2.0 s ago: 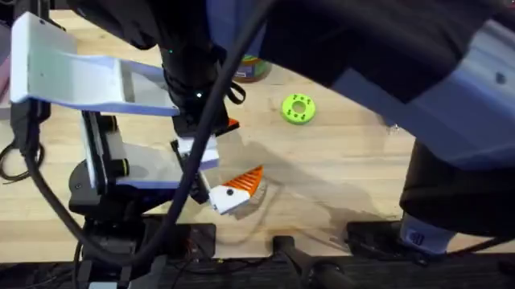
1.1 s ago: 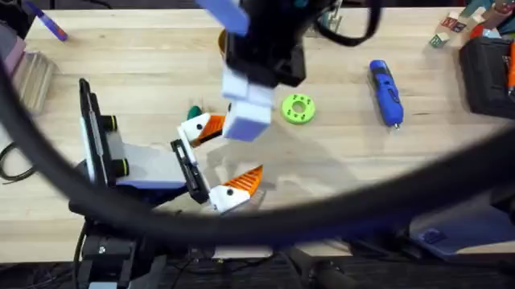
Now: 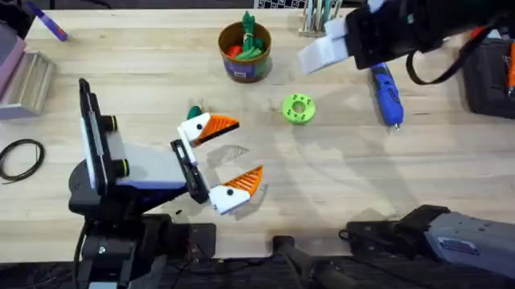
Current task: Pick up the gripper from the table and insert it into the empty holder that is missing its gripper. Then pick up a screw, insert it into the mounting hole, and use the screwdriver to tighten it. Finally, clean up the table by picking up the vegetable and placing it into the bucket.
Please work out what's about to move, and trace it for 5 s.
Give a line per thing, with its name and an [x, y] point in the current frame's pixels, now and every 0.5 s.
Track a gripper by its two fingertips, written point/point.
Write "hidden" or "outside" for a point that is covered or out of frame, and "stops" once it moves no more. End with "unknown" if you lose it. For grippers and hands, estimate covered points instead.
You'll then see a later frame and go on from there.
blue electric screwdriver: [387, 94] [387, 94] [387, 94] [387, 94] [387, 94] [387, 94] [387, 94] [387, 94] [385, 93] [397, 59] [403, 4]
small metal screw: [199, 127] [199, 127] [203, 135] [207, 143] [209, 148] stops
robot's left gripper: [241, 126]/[263, 166] [241, 126]/[263, 166] [251, 145]/[251, 145] stops
robot's right gripper: [309, 63]/[350, 50] [311, 60]/[351, 51] [328, 54]/[370, 50] [369, 44]/[412, 47] [382, 61]/[420, 63] [377, 71]/[413, 68] [367, 86]/[400, 82] [366, 87]/[395, 84] [382, 85]/[382, 85] [390, 55]/[390, 55] outside

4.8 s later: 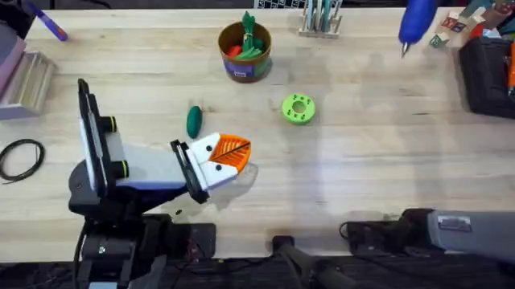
blue electric screwdriver: [420, 6] [378, 2] [317, 6] [248, 24] [194, 52] [169, 68] [163, 76] [163, 79] [159, 74] [156, 80] [156, 79]
robot's right gripper: outside outside outside outside [148, 32]/[148, 32] [150, 75]/[150, 75] [145, 82]/[145, 82] [145, 84]/[145, 84] [141, 81]/[141, 81] [137, 87]/[137, 87] [140, 91]/[140, 91]

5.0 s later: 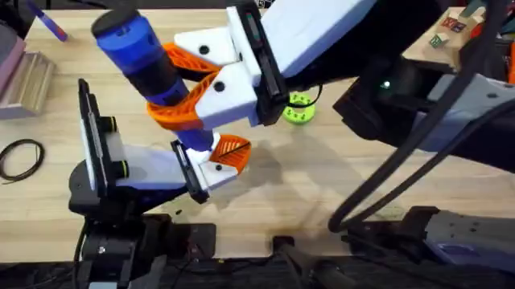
blue electric screwdriver: [156, 79] [159, 78] [161, 79] [162, 80] [163, 80] [167, 83] [168, 83] [166, 62] [166, 31] [231, 26] [355, 39]
robot's right gripper: [140, 91]/[140, 91] [143, 88]/[143, 88] [145, 90]/[145, 90] [145, 90]/[145, 90] [147, 90]/[147, 90] [149, 92]/[149, 92] [151, 91]/[151, 91] [154, 76]/[154, 76] [125, 17]/[125, 17] outside [351, 18]/[351, 18]

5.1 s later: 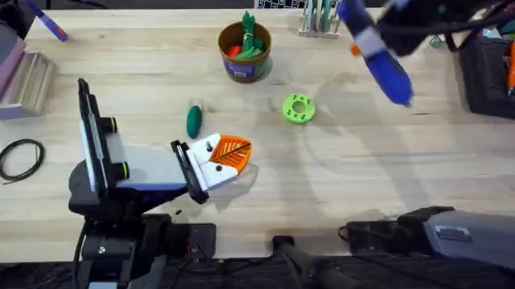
blue electric screwdriver: [373, 50] [377, 88] [376, 92] stops
small metal screw: [209, 147] [209, 147] [209, 146] [206, 141] [195, 122] [141, 97] [105, 61] hidden hidden hidden hidden
robot's left gripper: [252, 146]/[252, 146] [251, 145]/[251, 145] [251, 145]/[251, 145] [251, 145]/[251, 145] [239, 124]/[262, 164] [197, 98]/[236, 124] [151, 76]/[202, 94] [154, 81]/[201, 92] [146, 116]/[189, 113] [177, 116]/[212, 116] [198, 120]/[198, 120]
robot's right gripper: [361, 42]/[361, 42] [362, 85]/[362, 85] [359, 98]/[368, 80] [353, 79]/[374, 51] [341, 35]/[375, 26] [337, 30]/[371, 31] stops

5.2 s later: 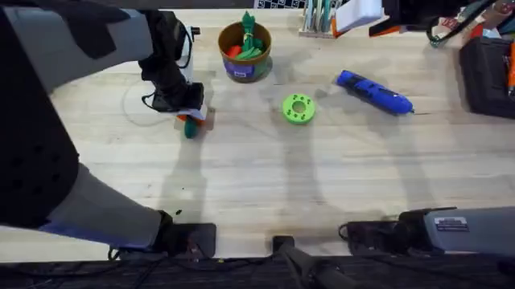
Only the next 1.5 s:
green toy cucumber: [192, 122] [188, 95] [202, 28] [233, 43]
robot's left gripper: [197, 121]/[197, 121] [191, 87]/[191, 87] [217, 5]/[217, 5] [240, 35]/[240, 35]

